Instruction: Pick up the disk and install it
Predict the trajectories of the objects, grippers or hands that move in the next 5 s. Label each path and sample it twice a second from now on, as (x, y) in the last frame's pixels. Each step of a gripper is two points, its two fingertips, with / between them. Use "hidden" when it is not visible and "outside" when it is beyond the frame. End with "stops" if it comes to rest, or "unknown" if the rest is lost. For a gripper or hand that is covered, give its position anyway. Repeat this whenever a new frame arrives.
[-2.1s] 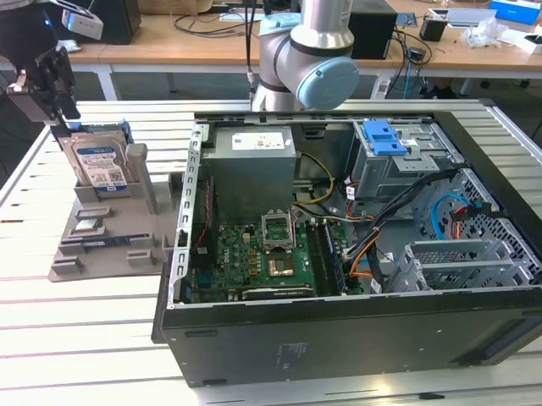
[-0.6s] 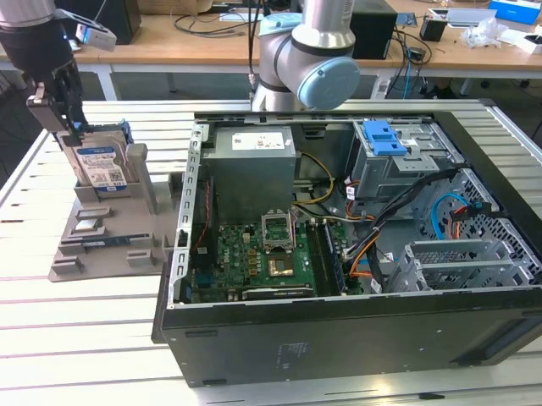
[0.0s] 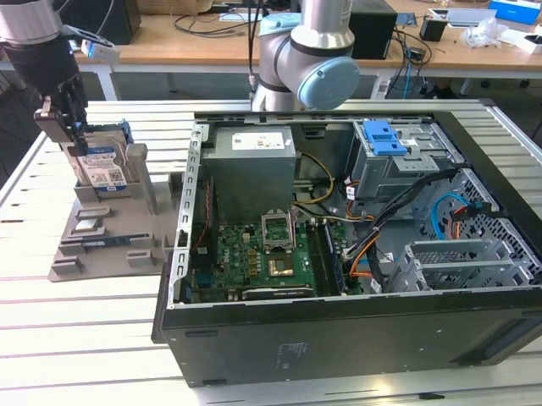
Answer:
hard disk in blue caddy: (103, 162) (103, 162) (103, 162) (103, 161) (103, 161) (103, 161) (103, 161) (100, 152) (96, 145) (94, 140) (92, 136)
gripper: (86, 137)/(80, 153) (87, 140)/(81, 157) (87, 140)/(81, 157) (86, 144)/(83, 154) (86, 144)/(83, 154) (86, 144)/(83, 154) (86, 144)/(83, 154) (86, 142)/(82, 152) (80, 129)/(76, 139) (78, 124)/(74, 134) (76, 119)/(72, 129)

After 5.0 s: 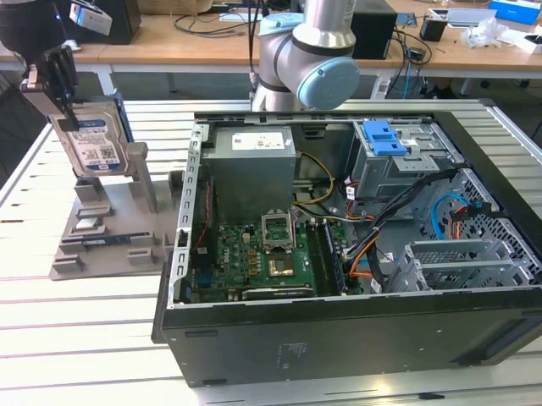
hard disk in blue caddy: (92, 136) (90, 130) (87, 124) (85, 117) (83, 111) (82, 105) (79, 99) (77, 94) (75, 87) (72, 80) (69, 73)
gripper: (76, 119)/(72, 129) (73, 113)/(69, 123) (70, 105)/(65, 115) (66, 96)/(61, 105) (63, 91)/(58, 100) (61, 85)/(56, 94) (58, 79)/(53, 88) (56, 73)/(50, 82) (53, 67)/(47, 76) (49, 59)/(43, 68) (45, 50)/(39, 59)

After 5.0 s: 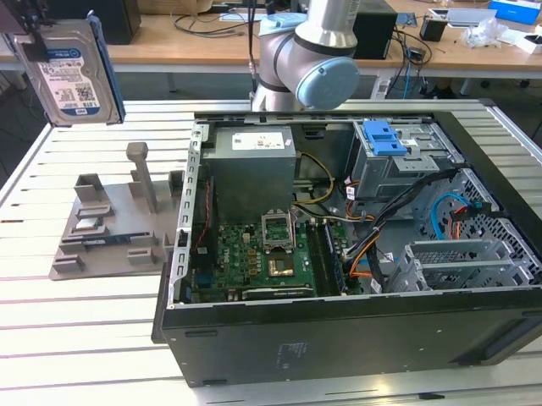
hard disk in blue caddy: (69, 73) (64, 63) (61, 55) (57, 44) (53, 34) (50, 24) (47, 15) (45, 11) (43, 7) (48, 6) (63, 7)
gripper: (45, 50)/(39, 59) (41, 41)/(35, 49) (36, 30)/(29, 38) (31, 17)/(23, 25) (25, 6)/(17, 13) outside/(12, 2) outside outside outside outside outside

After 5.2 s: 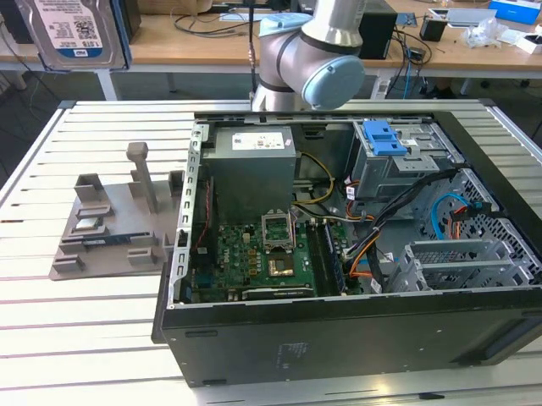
hard disk in blue caddy: (69, 8) (88, 8) (108, 8) (127, 8) (146, 8) (164, 8) (176, 10) (179, 12) (182, 15) (185, 18) (188, 21)

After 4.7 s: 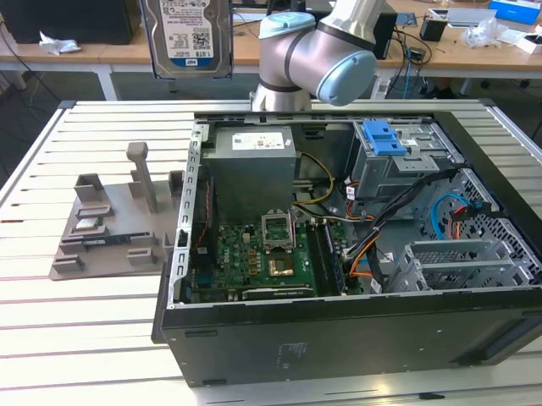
hard disk in blue caddy: (186, 19) (189, 23) (191, 28) (194, 32) (197, 34) (200, 35) (206, 36) (211, 37) (217, 38) (222, 39) (225, 40)
gripper: outside outside/(166, 2) outside/(168, 6) (172, 1)/(171, 9) (175, 2)/(174, 11) (178, 4)/(177, 12) (183, 5)/(182, 14) (189, 7)/(189, 16) (195, 8)/(195, 17) (201, 10)/(201, 18) (205, 11)/(205, 19)

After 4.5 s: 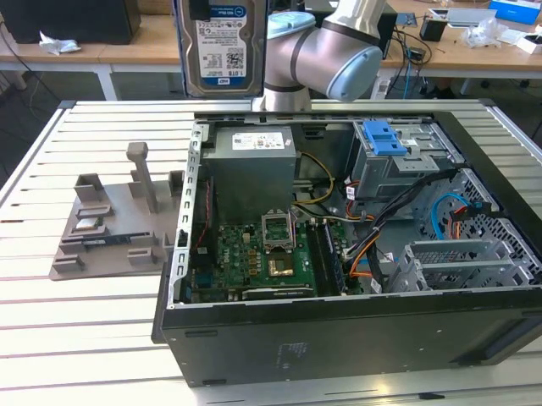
hard disk in blue caddy: (222, 39) (225, 40) (229, 41) (232, 43) (234, 44) (237, 45) (239, 45) (241, 47) (243, 48) (244, 50) (245, 52)
gripper: (201, 10)/(201, 18) (205, 11)/(205, 19) (208, 12)/(208, 21) (210, 13)/(211, 22) (213, 14)/(214, 23) (215, 16)/(216, 25) (217, 17)/(218, 26) (219, 19)/(221, 28) (221, 20)/(222, 29) (223, 21)/(224, 31) (224, 24)/(225, 33)

